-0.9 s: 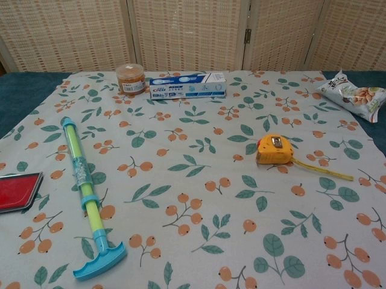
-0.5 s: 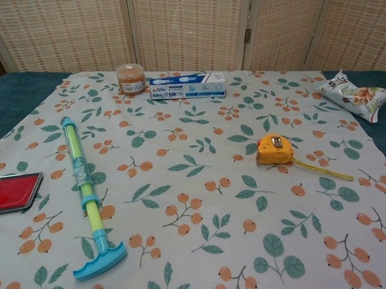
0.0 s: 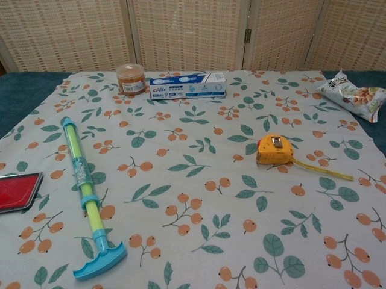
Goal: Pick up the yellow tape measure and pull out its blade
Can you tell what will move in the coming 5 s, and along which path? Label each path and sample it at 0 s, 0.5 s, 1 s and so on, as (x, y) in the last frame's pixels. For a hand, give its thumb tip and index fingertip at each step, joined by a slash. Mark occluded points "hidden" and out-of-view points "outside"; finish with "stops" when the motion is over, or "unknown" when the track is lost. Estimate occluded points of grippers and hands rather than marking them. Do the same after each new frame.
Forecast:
yellow tape measure: (276, 151) (276, 151) (276, 151) (276, 151) (276, 149) (265, 135) (231, 119) (188, 111) (165, 106) (158, 105) (155, 106)
left robot hand: outside outside outside outside outside outside (39, 118)/(54, 37) (96, 106)/(112, 27) (130, 101)/(143, 26) (141, 102)/(151, 29) (146, 104)/(157, 31)
right robot hand: outside outside (292, 161)/(262, 117) (281, 166)/(255, 131) (276, 164)/(257, 138) (263, 149)/(248, 126) (227, 134)/(215, 108) (183, 126)/(176, 97) (159, 121)/(153, 91) (151, 120)/(146, 90) (148, 119)/(144, 91)

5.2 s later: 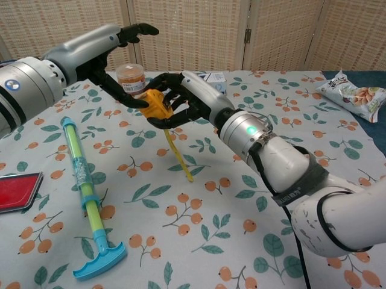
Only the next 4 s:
yellow tape measure: (155, 106) (153, 108) (157, 109) (160, 109) (160, 108) (161, 107) (163, 105) (171, 102) (190, 101)
left robot hand: (148, 105)/(159, 32) (150, 106)/(160, 34) (150, 101)/(159, 38) (149, 95)/(158, 39) (150, 94)/(161, 61) (149, 92)/(157, 76) (144, 87)/(147, 79) (138, 81)/(139, 76) (121, 60)/(122, 55)
right robot hand: (147, 119)/(144, 91) (145, 122)/(142, 94) (150, 123)/(146, 94) (153, 123)/(150, 93) (154, 122)/(152, 92) (155, 121)/(153, 91) (157, 118)/(155, 90) (165, 116)/(162, 88) (186, 115)/(180, 87)

